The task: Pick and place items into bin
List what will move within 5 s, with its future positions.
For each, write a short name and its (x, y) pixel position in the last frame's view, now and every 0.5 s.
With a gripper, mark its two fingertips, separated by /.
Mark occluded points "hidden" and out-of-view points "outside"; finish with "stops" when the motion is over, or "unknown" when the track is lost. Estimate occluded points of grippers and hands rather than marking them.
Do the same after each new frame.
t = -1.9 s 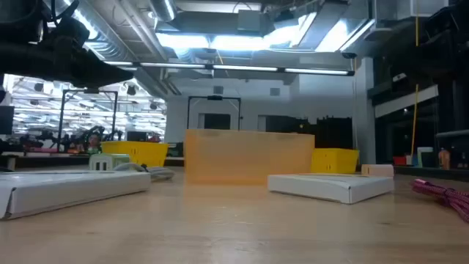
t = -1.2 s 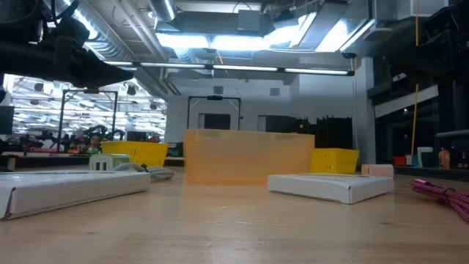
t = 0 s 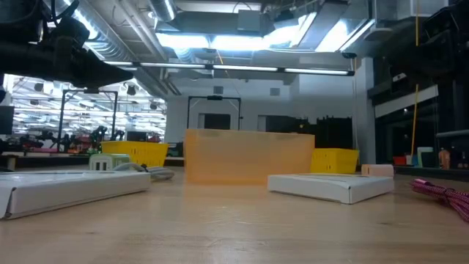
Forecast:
robot's left gripper: (132, 77)/(132, 77) (132, 77)/(132, 77) (132, 77)/(132, 77) (132, 77)/(132, 77) (132, 77)/(132, 77) (132, 77)/(132, 77) (132, 77)/(132, 77) (132, 77)/(132, 77) (127, 67)/(127, 67) (126, 64)/(126, 64) (129, 44)/(129, 44)
robot's right gripper: (390, 58)/(390, 58) (390, 58)/(390, 58) (390, 58)/(390, 58) (390, 58)/(390, 58) (390, 58)/(390, 58) (390, 58)/(390, 58) (390, 58)/(390, 58) (390, 53)/(390, 53) (390, 58)/(390, 58) (390, 58)/(390, 58) (376, 51)/(376, 51)

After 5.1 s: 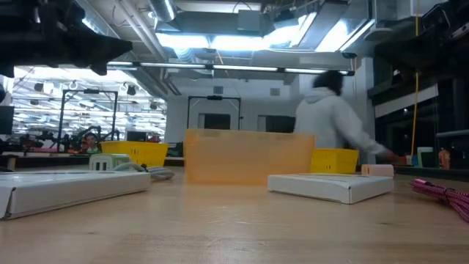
robot's left gripper: (133, 48)/(133, 48) (150, 53)/(150, 53) (157, 63)/(157, 63) (156, 64)/(156, 64) (156, 67)/(156, 67) (156, 67)/(156, 67) (157, 61)/(157, 61) (159, 53)/(159, 53) stops
robot's right gripper: (375, 50)/(375, 50) (366, 36)/(366, 36) (356, 78)/(356, 78) (354, 99)/(354, 99) (360, 113)/(360, 113) (361, 125)/(361, 126) (360, 125)/(360, 126) (378, 123)/(379, 123) (378, 137)/(378, 136) (383, 148)/(374, 142) (375, 148)/(364, 142)

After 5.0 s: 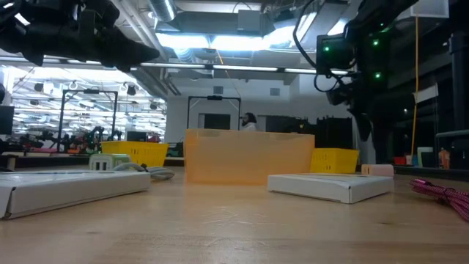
pink charger block: (377, 172) (377, 172) (377, 172) (377, 172) (377, 172) (376, 172) (371, 162) (344, 129) (309, 89) (286, 74) (279, 61)
robot's right gripper: (375, 148)/(364, 142) (381, 160)/(370, 153) (380, 167)/(369, 161) (385, 177)/(374, 171) (381, 179)/(373, 175) (377, 178)/(374, 175) (372, 169)/(371, 166) (342, 131)/(341, 131) (303, 83)/(301, 86) (278, 66)/(277, 71) (279, 59)/(277, 64)

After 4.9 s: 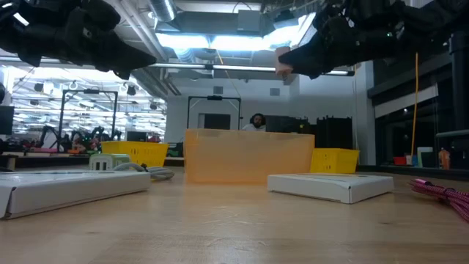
pink charger block: (284, 61) (261, 61) (238, 62) (220, 62) (219, 62) (219, 62) (219, 61) (218, 60) (216, 58) (201, 59) (175, 67)
robot's left gripper: (155, 60)/(155, 60) (157, 56)/(156, 55) (172, 56)/(170, 51) (193, 60)/(194, 53) (209, 56)/(211, 49) (212, 58)/(213, 51) (218, 55)/(220, 48) (219, 56)/(221, 52) (217, 52)/(219, 48) (202, 53)/(204, 50) (176, 60)/(178, 58)
robot's right gripper: (279, 60)/(277, 65) (275, 57)/(273, 63) (236, 50)/(235, 55) (213, 57)/(213, 62) (214, 60)/(213, 65) (214, 59)/(213, 63) (213, 57)/(213, 61) (213, 58)/(213, 62) (212, 59)/(214, 66) (213, 64)/(215, 70) (227, 65)/(227, 66)

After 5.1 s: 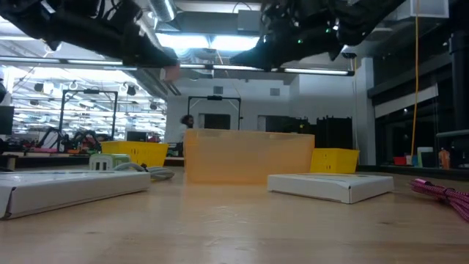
pink charger block: (170, 69) (152, 81) (139, 95) (136, 111) (133, 129) (133, 138) hidden hidden hidden hidden hidden
robot's left gripper: (173, 65)/(175, 64) (154, 83)/(159, 83) (141, 83)/(148, 82) (137, 111)/(145, 113) (138, 127)/(145, 130) (140, 137)/(147, 141) (140, 137)/(147, 142) (148, 119)/(154, 121) (165, 97)/(166, 98) (168, 84)/(168, 84) (170, 58)/(170, 58)
robot's right gripper: (231, 60)/(231, 61) (239, 64)/(240, 64) (254, 84)/(254, 84) (254, 83)/(254, 83) (254, 84)/(254, 84) (254, 84)/(254, 84) (254, 85)/(254, 85) (255, 86)/(255, 86) (254, 78)/(254, 78) (253, 73)/(253, 73) (253, 73)/(253, 73)

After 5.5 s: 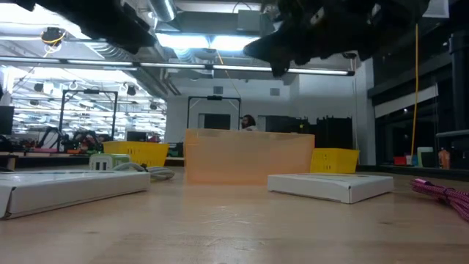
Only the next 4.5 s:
flat white cardboard box: (56, 191) (56, 191) (56, 191) (58, 191) (61, 191) (63, 191) (65, 191) (67, 190) (69, 188) (70, 186)
robot's left gripper: (152, 42)/(152, 42) (84, 20)/(84, 20) (26, 66)/(25, 66) (13, 131)/(13, 131) (9, 171)/(9, 171) (8, 175)/(8, 175) (27, 163)/(27, 163) (25, 169)/(25, 169) (27, 177)/(27, 177) (31, 178)/(31, 178)
robot's right gripper: (242, 51)/(242, 51) (186, 56)/(186, 56) (154, 63)/(154, 63) (136, 85)/(136, 85) (123, 110)/(123, 110) (124, 112)/(124, 112) (124, 95)/(124, 95) (125, 98)/(125, 98) (127, 100)/(127, 100) (139, 111)/(139, 111)

